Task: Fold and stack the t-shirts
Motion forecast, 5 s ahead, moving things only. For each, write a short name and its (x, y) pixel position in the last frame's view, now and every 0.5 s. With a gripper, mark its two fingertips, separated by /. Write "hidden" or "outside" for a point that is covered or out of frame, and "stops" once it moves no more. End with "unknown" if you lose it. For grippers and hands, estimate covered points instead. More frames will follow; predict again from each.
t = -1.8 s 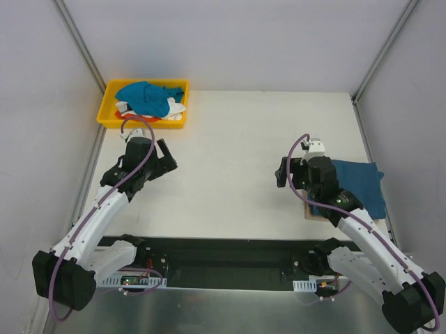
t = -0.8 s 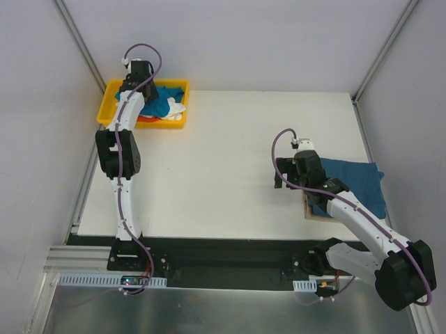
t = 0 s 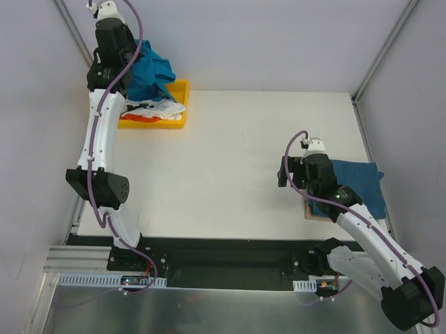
teal t-shirt: (146, 72) (209, 110) (232, 154) (227, 170) (226, 171) (226, 171) (226, 171) (224, 172) (223, 171) (218, 171) (215, 159)
robot's left gripper: (133, 46)/(134, 46) (190, 53)/(191, 53) (218, 108)/(219, 108) (169, 168)/(190, 160) (204, 166)/(224, 164) (227, 168)/(240, 169) (232, 170)/(233, 170) (212, 166)/(213, 166) (182, 176)/(183, 175) (167, 169)/(168, 169) (167, 132)/(168, 132)
robot's right gripper: (279, 173)/(303, 173) (284, 171)/(308, 172) (289, 173)/(313, 176) (285, 177)/(309, 180) (272, 177)/(295, 184) (266, 182)/(287, 190) (263, 179)/(283, 188) (265, 184)/(283, 190) (275, 188)/(278, 189) (270, 182)/(270, 182) (263, 141)/(263, 141)

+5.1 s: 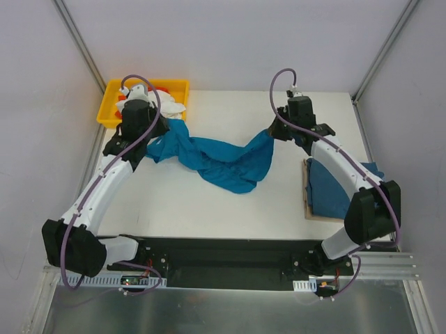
teal t-shirt: (215, 154) (220, 159) (233, 182) (251, 177) (249, 172) (243, 178) (242, 190) (243, 196) (243, 196) (243, 196) (239, 194)
robot's left gripper: (165, 120)/(166, 120) (136, 124)/(137, 124) (124, 136)/(125, 135) (160, 147)/(161, 146) (149, 145)/(150, 144) (114, 155)/(115, 154) (127, 192)/(144, 172) (209, 164)/(226, 162) (230, 190)/(243, 193) (229, 189)/(235, 191) (213, 178)/(213, 178)
robot's right gripper: (267, 131)/(267, 131) (299, 118)/(299, 118) (328, 133)/(328, 133) (316, 139)/(316, 139) (321, 135)/(321, 135) (350, 138)/(350, 138) (323, 151)/(323, 151) (321, 157)/(321, 157) stops

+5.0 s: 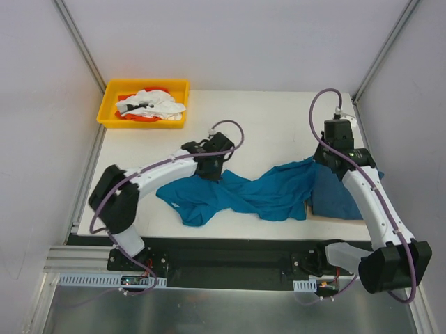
teal t-shirt: (239, 194) (220, 179) (222, 177) (222, 177) (222, 177) (207, 164) (198, 170) (211, 180) stops
robot's left gripper: (212, 178)/(213, 178) (173, 170)/(174, 170) (173, 171)/(174, 171) (173, 172)/(174, 172) (173, 172)/(173, 172) (151, 134)/(151, 134) (105, 131)/(105, 132) (186, 83)/(197, 81) (182, 128)/(208, 127) (159, 177)/(184, 171) (169, 192)/(191, 184)
robot's right gripper: (320, 156)/(320, 156) (273, 128)/(276, 129) (274, 173)/(296, 174) (262, 199)/(277, 199) (267, 204)/(268, 204) (276, 149)/(276, 149) (303, 153)/(303, 153) (299, 121)/(299, 121) (280, 138)/(301, 145) (245, 185)/(268, 185) (245, 190)/(267, 191)

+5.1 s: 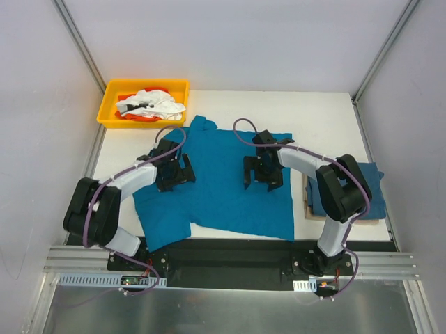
teal t-shirt: (210, 182) (220, 173) (229, 164) (231, 161) (231, 161) (231, 161) (230, 162) (227, 163) (225, 164) stops
robot's left gripper: (173, 188)/(194, 181) (194, 162)/(214, 154) (193, 161)/(213, 154) (165, 196)/(186, 187) (162, 207)/(174, 199) (169, 203)/(173, 200) (168, 201)/(168, 200) (148, 200)/(148, 199) stops
robot's right gripper: (246, 188)/(268, 189) (262, 164)/(282, 170) (266, 157)/(286, 162) (289, 166)/(313, 173) (308, 172)/(332, 184) (311, 173)/(335, 185) (309, 176)/(333, 188) (283, 189)/(308, 194) (280, 200)/(302, 205) (289, 213)/(303, 218) (289, 212)/(299, 217)

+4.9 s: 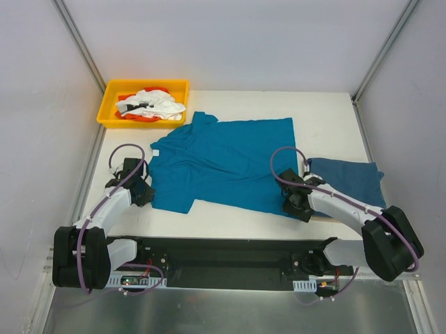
teal t-shirt: (224, 165) (224, 165) (222, 164) (218, 167) (214, 170) (214, 188) (220, 189) (220, 185) (219, 184) (219, 187) (218, 191)
robot's left gripper: (150, 199)/(150, 198) (149, 197)/(150, 197) (149, 193)/(149, 192) (140, 155)/(140, 155) (96, 133)/(96, 132) (28, 144)/(29, 145) (141, 83)/(142, 83) (171, 123)/(171, 123) (167, 131)/(168, 131) (159, 143)/(159, 143) (157, 158)/(157, 158)
robot's right gripper: (289, 213)/(301, 218) (288, 211)/(291, 212) (284, 204)/(284, 204) (293, 165)/(293, 165) (337, 142)/(338, 142) (376, 157)/(376, 157) (320, 117)/(320, 117) (294, 135)/(294, 135) (295, 132)/(295, 132) (300, 134)/(300, 134) (302, 137)/(302, 137)

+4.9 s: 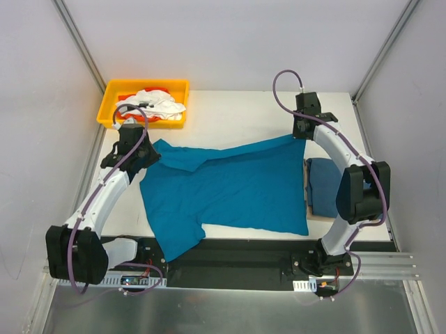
teal t-shirt: (219, 191) (217, 194) (217, 195) (217, 196) (217, 196) (210, 192) (205, 186) stops
robot's left gripper: (157, 155)/(158, 155) (158, 170)/(158, 170) (150, 180)/(165, 170) (158, 171)/(178, 159) (168, 171)/(189, 161) (159, 171)/(177, 158) (155, 165)/(173, 152) (153, 167)/(171, 153) (157, 192)/(176, 177) (155, 233)/(167, 223) (156, 242)/(166, 235)
robot's right gripper: (301, 135)/(301, 136) (304, 148)/(304, 148) (300, 164)/(317, 165) (277, 156)/(300, 157) (264, 166)/(285, 167) (256, 170)/(277, 171) (250, 161)/(270, 163) (255, 161)/(275, 163) (262, 171)/(283, 173) (263, 175)/(285, 176) (265, 175)/(286, 176)

